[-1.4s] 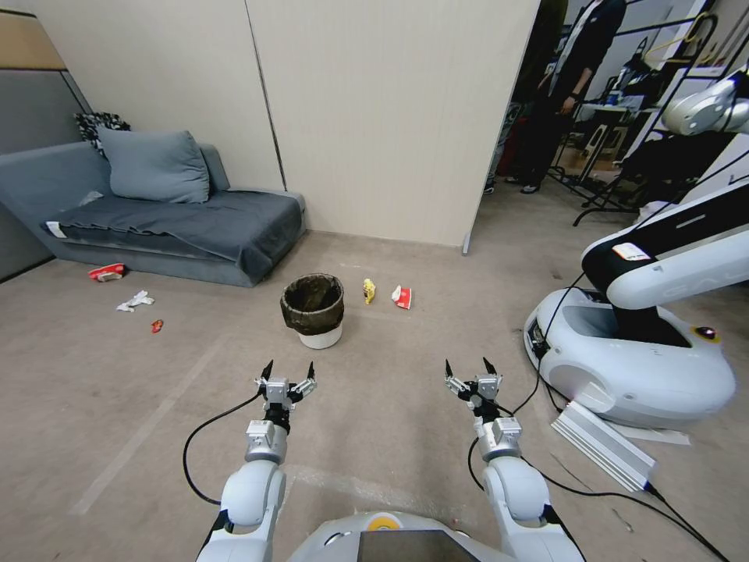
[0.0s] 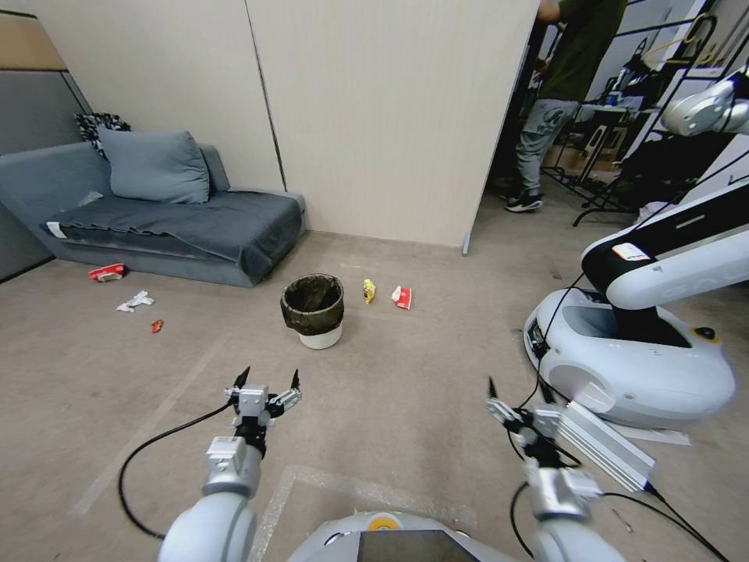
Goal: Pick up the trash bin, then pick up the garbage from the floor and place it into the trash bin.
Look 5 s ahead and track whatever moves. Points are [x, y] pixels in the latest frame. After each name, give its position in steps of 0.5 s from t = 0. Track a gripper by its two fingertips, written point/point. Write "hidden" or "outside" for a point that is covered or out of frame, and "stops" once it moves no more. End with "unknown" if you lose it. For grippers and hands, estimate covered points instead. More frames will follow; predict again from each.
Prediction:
white trash bin with black liner: [314, 310] [314, 310] [314, 310] [314, 311] [313, 315] [311, 325] [307, 338] [303, 353] [298, 372] [294, 392] [289, 412]
crushed red and white paper cup: [403, 297] [403, 297] [403, 297] [403, 298] [404, 301] [404, 309] [406, 318] [408, 329] [410, 343] [412, 357] [415, 369]
yellow snack wrapper: [369, 290] [369, 290] [369, 290] [369, 291] [370, 294] [370, 302] [370, 311] [370, 321] [370, 334] [370, 347] [371, 357]
left gripper: [249, 366]/[297, 369] [245, 365]/[294, 368] [240, 364]/[290, 368] [236, 363]/[286, 368] [233, 363]/[283, 367] [228, 362]/[280, 366] [227, 363]/[279, 366] [227, 363]/[279, 366] [227, 363]/[279, 366] [226, 363]/[277, 366] [224, 368]/[272, 371]
right gripper: [489, 376]/[540, 379] [490, 380]/[541, 384] [492, 385]/[543, 389] stops

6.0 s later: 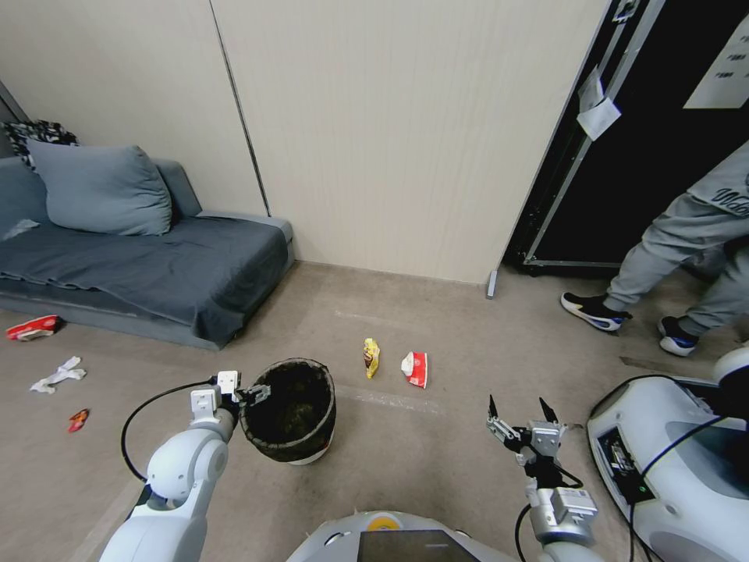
white trash bin with black liner: [289, 412] [289, 412] [289, 412] [286, 412] [286, 413] [287, 413] [288, 407] [282, 406] [287, 389] stops
left gripper: [226, 378]/[268, 378] [228, 392]/[267, 393] [232, 397]/[268, 398] [236, 400]/[263, 402] [242, 402]/[257, 403] [246, 403]/[252, 403] [245, 401]/[251, 401] [236, 393]/[242, 393] [233, 378]/[240, 379] stops

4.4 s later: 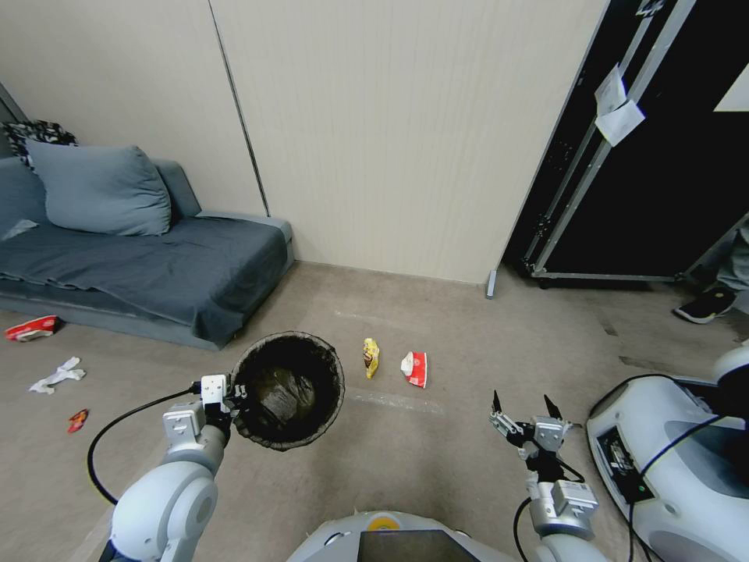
crushed red and white paper cup: [415, 369] [414, 371] [416, 380] [418, 385] [419, 389] [419, 389] [419, 389] [419, 389] [419, 389] [419, 389] [424, 369]
yellow snack wrapper: [371, 357] [370, 359] [371, 367] [372, 372] stops
right gripper: [495, 390]/[544, 393] [494, 389]/[543, 393] [492, 390]/[541, 393] [481, 380]/[526, 384] [468, 369]/[507, 372] [441, 366]/[473, 368] [419, 365]/[444, 365] [412, 376]/[434, 371] [408, 384]/[427, 374] [410, 388]/[423, 379] [418, 372]/[428, 366]

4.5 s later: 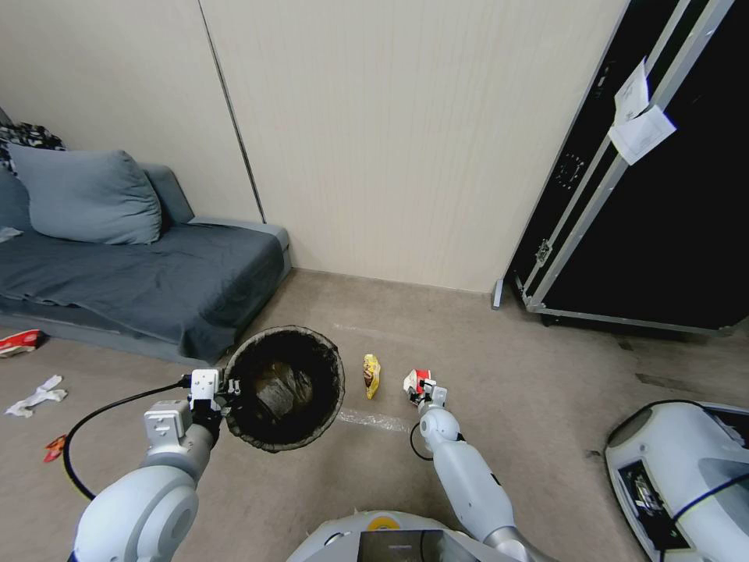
white trash bin with black liner: [284, 388] [286, 388] [287, 388] [289, 387] [292, 384] stops
crushed red and white paper cup: [419, 389] [424, 369] [429, 350] [422, 332] [369, 320] [322, 318] [302, 361] [295, 395] stops
left gripper: [225, 374]/[232, 375] [226, 373]/[233, 374] [228, 373]/[235, 374] [230, 372]/[237, 373] [235, 367]/[242, 369] stops
right gripper: [410, 388]/[423, 379] [418, 372]/[428, 366] [426, 356]/[433, 352] [423, 341]/[428, 339] [375, 332]/[381, 329] [332, 332]/[338, 329] [312, 368]/[322, 361] [319, 370]/[342, 347] [342, 334]/[372, 311] [392, 305]/[425, 297] [401, 331]/[432, 327]

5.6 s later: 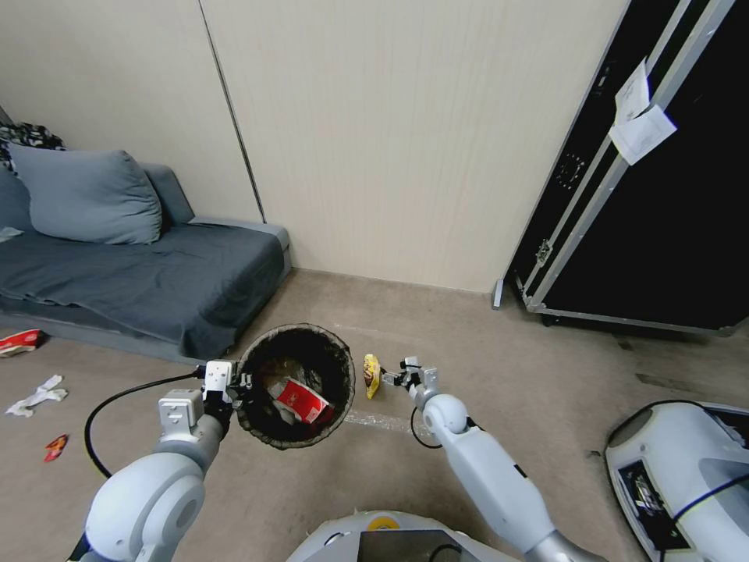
yellow snack wrapper: [372, 376] [372, 376] [372, 376] [372, 376] [374, 375] [376, 375] [376, 370] [392, 341] [420, 297] [395, 293] [334, 327]
right gripper: [378, 368]/[403, 363] [376, 379]/[396, 371] [367, 385]/[385, 375] [366, 384]/[380, 374] [372, 385]/[382, 377] [377, 383]/[382, 379] [376, 380]/[381, 377] [394, 354]/[399, 352] [425, 315]/[429, 311] [403, 311]/[408, 308] [345, 343]/[350, 338]

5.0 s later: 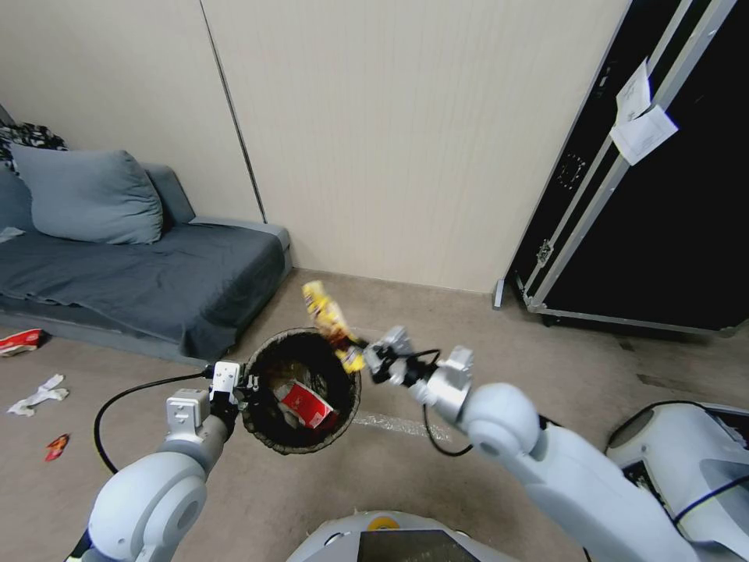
yellow snack wrapper: [334, 327] [305, 358] [309, 384] [307, 388] [306, 393] stops
right gripper: [345, 343]/[350, 338] [317, 374]/[322, 369] [311, 381]/[330, 362] [362, 366]/[391, 351] [414, 352]/[452, 340] [465, 337]/[514, 329] [469, 348]/[520, 346] [473, 358]/[525, 359] [472, 360]/[525, 361] stops

